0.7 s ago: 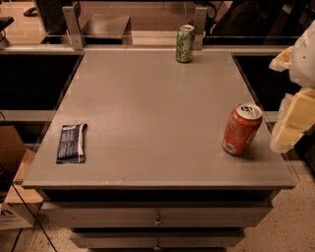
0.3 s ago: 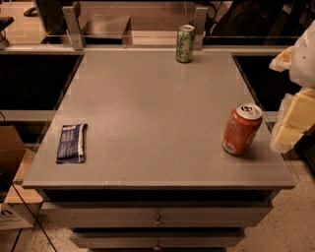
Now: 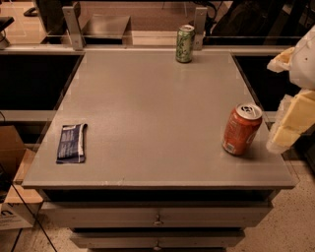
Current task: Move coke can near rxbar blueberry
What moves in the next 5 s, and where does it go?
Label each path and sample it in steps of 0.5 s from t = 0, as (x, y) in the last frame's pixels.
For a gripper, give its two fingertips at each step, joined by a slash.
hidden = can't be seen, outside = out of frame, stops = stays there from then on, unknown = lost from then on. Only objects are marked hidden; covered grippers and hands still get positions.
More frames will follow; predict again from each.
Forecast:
red coke can: (242, 129) (242, 129) (242, 129) (241, 129) (236, 123) (227, 106) (211, 97) (184, 102) (141, 113) (109, 130) (89, 143)
robot gripper: (273, 149)/(269, 67) (255, 151)/(256, 75) (245, 154)/(249, 83) (236, 146)/(240, 101) (229, 133)/(232, 100) (219, 111)/(224, 83) (202, 103)/(206, 73) (176, 110)/(178, 78) (135, 124)/(132, 89) (103, 142)/(98, 106) (81, 155)/(79, 119)

